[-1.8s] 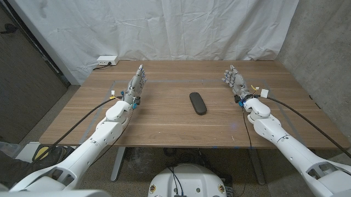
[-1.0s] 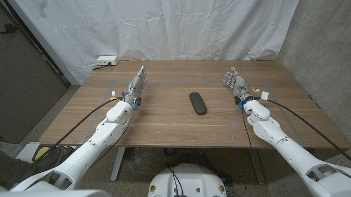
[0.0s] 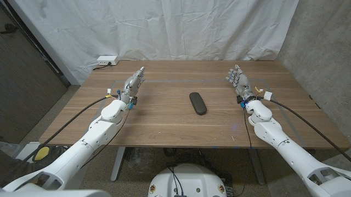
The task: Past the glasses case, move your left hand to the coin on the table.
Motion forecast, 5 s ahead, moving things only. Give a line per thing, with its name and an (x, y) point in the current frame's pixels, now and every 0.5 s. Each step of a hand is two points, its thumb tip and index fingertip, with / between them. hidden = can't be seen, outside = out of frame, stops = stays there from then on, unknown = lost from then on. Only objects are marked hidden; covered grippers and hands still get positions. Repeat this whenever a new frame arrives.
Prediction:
left robot hand: (144, 67)/(143, 72) (141, 67)/(140, 70) (139, 65)/(138, 68) (135, 65)/(134, 67) (131, 65)/(129, 66) (128, 65)/(125, 65) (124, 66)/(121, 65) (120, 67)/(115, 65) (117, 68)/(111, 67) stops
right robot hand: (236, 65)/(230, 70) (239, 63)/(233, 68) (241, 63)/(235, 68) (243, 63)/(237, 68) (244, 62)/(238, 67) (246, 62)/(240, 67) (248, 62)/(242, 67) (248, 62)/(242, 67) (247, 62)/(241, 66) (248, 62)/(242, 67) (251, 63)/(244, 68)

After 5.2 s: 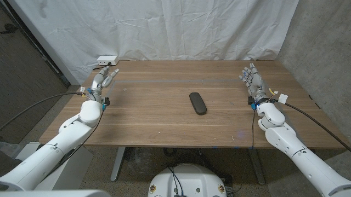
left robot hand: (118, 70)/(109, 66) (120, 70)/(109, 66) (121, 71)/(108, 65) (121, 71)/(108, 63) (122, 71)/(109, 63) (123, 71)/(109, 62) (124, 71)/(109, 62) (124, 72)/(110, 63) (124, 72)/(110, 63) (125, 74)/(111, 64) (125, 75)/(112, 65)

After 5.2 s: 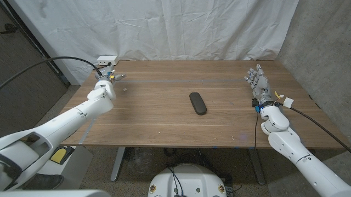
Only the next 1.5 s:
left robot hand: (126, 76)/(112, 66) (126, 77)/(114, 67) (126, 78)/(115, 69) (127, 80)/(117, 71)

